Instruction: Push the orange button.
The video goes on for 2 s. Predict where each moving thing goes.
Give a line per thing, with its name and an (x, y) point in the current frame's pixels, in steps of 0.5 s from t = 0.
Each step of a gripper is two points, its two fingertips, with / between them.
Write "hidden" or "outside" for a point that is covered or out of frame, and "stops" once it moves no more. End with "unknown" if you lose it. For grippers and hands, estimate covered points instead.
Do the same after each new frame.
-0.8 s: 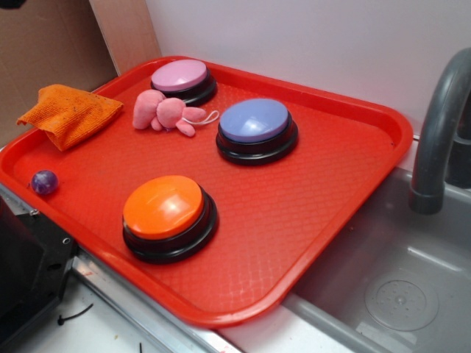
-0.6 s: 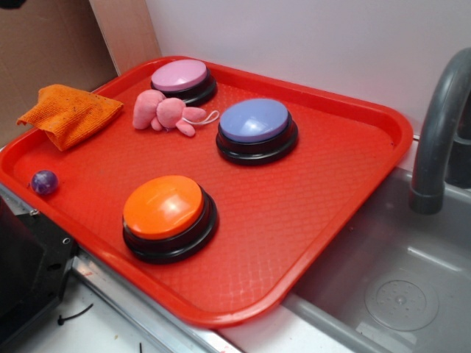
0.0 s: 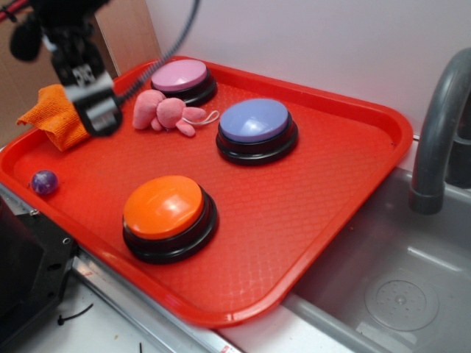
robot's right gripper: (84, 89)/(101, 127) (142, 154)/(147, 207) (182, 189)/(187, 238) (161, 164)/(164, 217) (139, 121)/(143, 173)

